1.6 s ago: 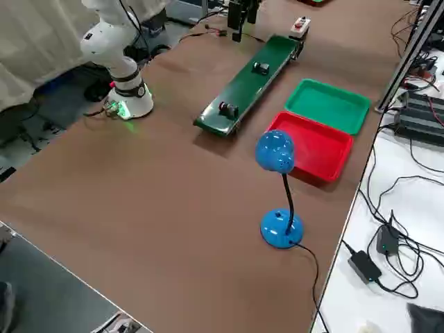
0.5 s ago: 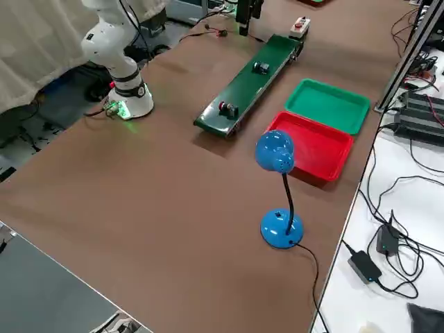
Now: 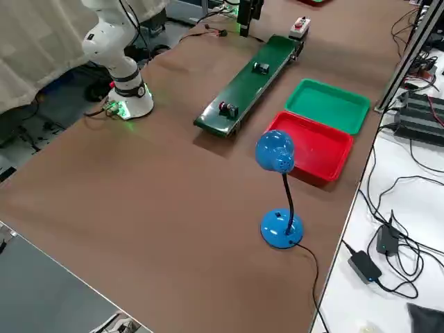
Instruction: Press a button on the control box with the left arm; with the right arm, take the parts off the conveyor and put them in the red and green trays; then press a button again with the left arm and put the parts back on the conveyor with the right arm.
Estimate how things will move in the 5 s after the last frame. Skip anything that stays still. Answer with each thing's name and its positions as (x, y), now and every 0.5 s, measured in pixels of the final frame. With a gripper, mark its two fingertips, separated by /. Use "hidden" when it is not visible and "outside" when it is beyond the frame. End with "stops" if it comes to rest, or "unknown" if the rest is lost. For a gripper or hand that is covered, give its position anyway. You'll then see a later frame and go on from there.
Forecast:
robot's left gripper: outside outside (306, 5)/(306, 5) (303, 17)/(303, 17) (302, 20)/(302, 20) (301, 22)/(301, 22) (301, 22)/(301, 22) (302, 20)/(302, 20) outside outside outside
robot's right gripper: (244, 35)/(255, 20) (242, 37)/(254, 22) (235, 40)/(249, 24) (235, 40)/(249, 24) (235, 40)/(249, 24) (235, 40)/(249, 24) (235, 39)/(249, 23) (235, 39)/(249, 23) (235, 39)/(249, 23) (246, 30)/(256, 15) (248, 57)/(257, 43)

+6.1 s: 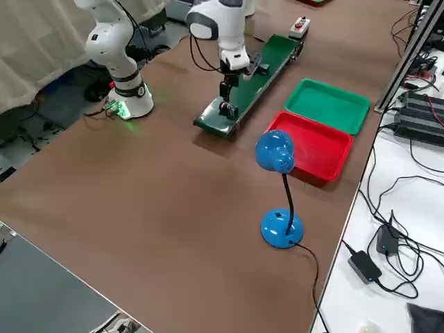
red-capped push-button part: (228, 110) (228, 110) (228, 110) (228, 110) (229, 109) (242, 101) (272, 104) (296, 122) (297, 141) stops
robot's right gripper: (228, 101)/(236, 88) (232, 114)/(239, 101) (231, 118)/(238, 106) (227, 117)/(233, 108) (229, 112)/(232, 107) (238, 108)/(241, 104) (275, 100)/(277, 94) (299, 131)/(302, 126) (296, 146)/(298, 141) (296, 147)/(299, 140) (301, 135)/(306, 124)

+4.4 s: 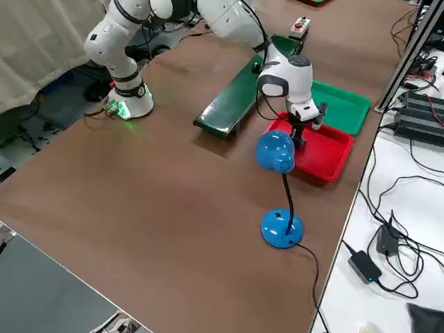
green-capped push-button part: (261, 68) (261, 68) (261, 68) (261, 68) (261, 68) (261, 68) (261, 68) (261, 68) (261, 68) (271, 64) (282, 60)
robot's right gripper: (296, 146)/(299, 141) (299, 140)/(304, 129) (296, 103)/(300, 92) (281, 70)/(284, 60) (264, 72)/(269, 63) (254, 69)/(260, 60) (255, 64)/(263, 54) (256, 71)/(263, 61) (257, 70)/(262, 64) (259, 69)/(262, 66) (278, 65)/(281, 61)

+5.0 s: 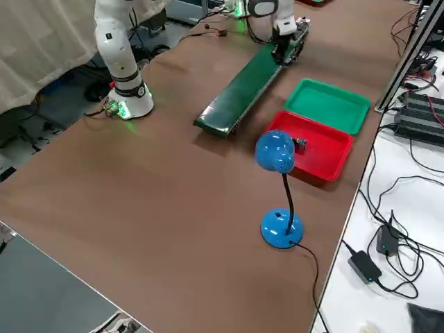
green-capped push-button part: (282, 60) (296, 75) (310, 90) (316, 98) (316, 102) stops
robot's right gripper: (278, 65)/(281, 61) (296, 80)/(299, 76) (309, 97)/(312, 93) (312, 102)/(315, 98) (311, 103)/(315, 97) (306, 99)/(312, 91) (305, 76)/(314, 64) (297, 65)/(309, 51) (271, 52)/(285, 37) (239, 44)/(253, 27) (236, 47)/(248, 31)

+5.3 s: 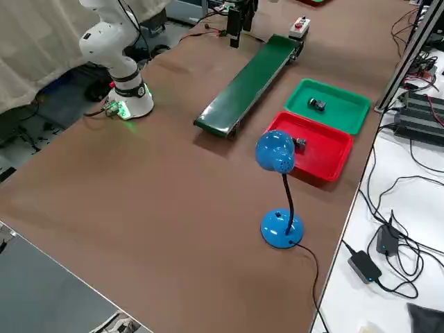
robot's left gripper: outside outside outside (304, 6)/(304, 5) (303, 16)/(303, 16) stops

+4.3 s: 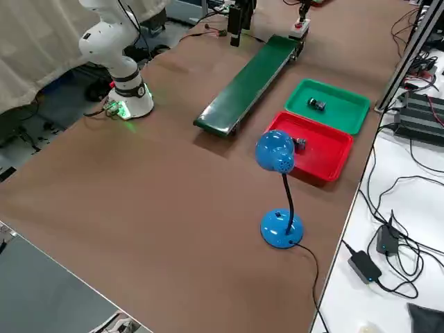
robot's left gripper: (303, 20)/(303, 20) (303, 20)/(303, 20) (315, 7)/(315, 6) outside outside outside outside outside stops
robot's right gripper: (236, 45)/(246, 30) (236, 45)/(246, 30) (236, 45)/(246, 30) (237, 45)/(246, 29) (271, 64)/(275, 49) (289, 94)/(292, 79) (299, 120)/(302, 105) (300, 140)/(303, 125) (302, 144)/(305, 129) (299, 149)/(302, 135) (300, 145)/(301, 140)

